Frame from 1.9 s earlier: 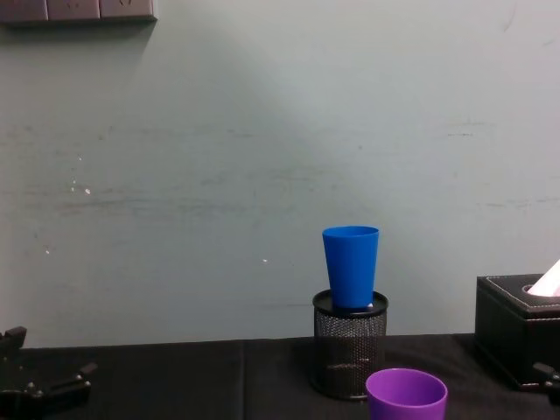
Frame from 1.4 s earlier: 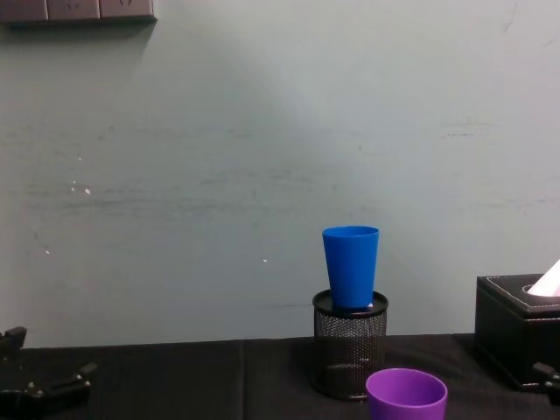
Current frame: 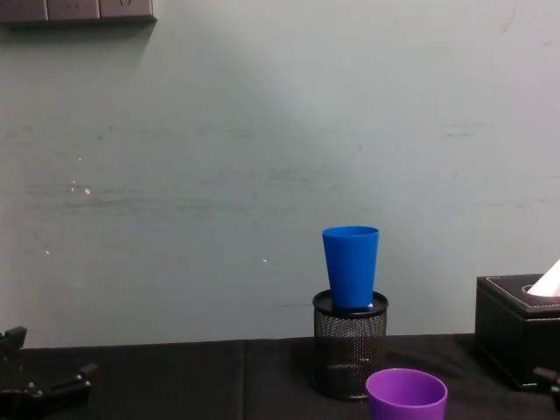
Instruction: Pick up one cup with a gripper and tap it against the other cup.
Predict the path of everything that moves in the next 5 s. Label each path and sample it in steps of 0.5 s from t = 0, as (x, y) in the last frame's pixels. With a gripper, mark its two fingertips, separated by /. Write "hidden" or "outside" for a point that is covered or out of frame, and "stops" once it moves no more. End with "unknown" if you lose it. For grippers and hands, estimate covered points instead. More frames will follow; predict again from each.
purple plastic cup: (406, 417) (406, 417) (406, 417) (406, 417) (406, 417) (406, 417) (406, 417) (404, 393) (401, 343) (402, 324) (400, 324)
robot's right gripper: (543, 376)/outside (506, 415)/(547, 361) outside/(503, 386) outside/(472, 403) outside/(438, 390) outside/(420, 388) outside/(413, 397) (381, 415)/(414, 390) (373, 329)/(407, 304) (372, 317)/(406, 294) (370, 317)/(403, 294)

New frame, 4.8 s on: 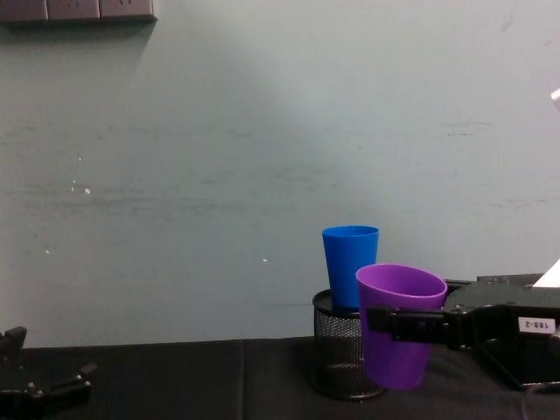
purple plastic cup: (400, 324) (399, 324) (399, 324) (399, 324) (399, 324) (399, 324) (399, 324) (399, 324) (399, 324) (399, 324) (383, 321)
robot's right gripper: (370, 317)/(404, 294) (370, 316)/(403, 294) (370, 316)/(403, 294) (370, 317)/(403, 294) (370, 317)/(403, 294) (370, 317)/(403, 294) (370, 317)/(403, 294) (370, 317)/(403, 294) (370, 317)/(403, 294) (370, 317)/(403, 294) (360, 321)/(391, 296)

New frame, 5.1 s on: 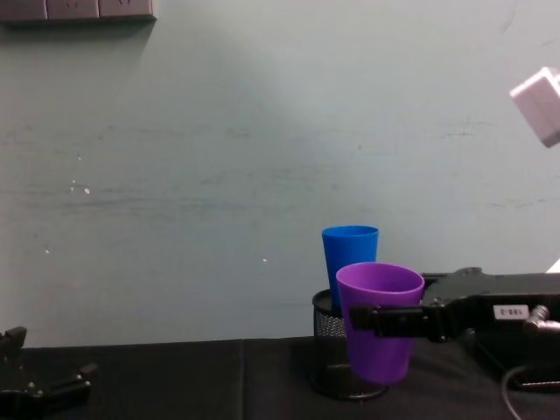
purple plastic cup: (380, 320) (366, 298) (359, 285) (355, 277) (352, 273) stops
robot's right gripper: (355, 317)/(385, 292) (340, 294)/(370, 274) (334, 278)/(370, 263) (328, 265)/(365, 252) (326, 265)/(363, 253) stops

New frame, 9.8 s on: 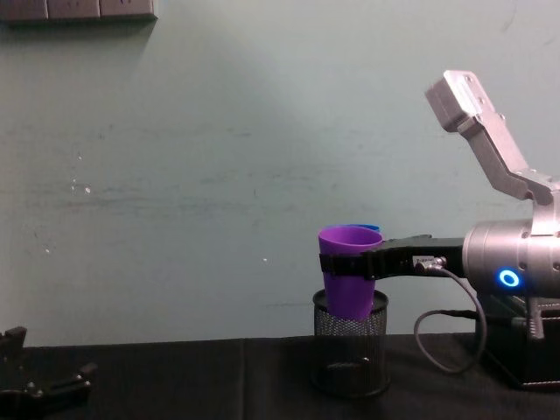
purple plastic cup: (350, 271) (364, 293) (375, 328) (383, 365) (386, 394) (387, 405) (389, 408) stops
robot's right gripper: (324, 262)/(361, 250) (337, 283)/(374, 267) (347, 321)/(383, 302) (354, 359)/(390, 339) (358, 393)/(396, 372) (358, 407)/(395, 387) (353, 410)/(404, 383) (368, 379)/(423, 353) (440, 339)/(502, 311) (494, 365)/outside (498, 363)/outside

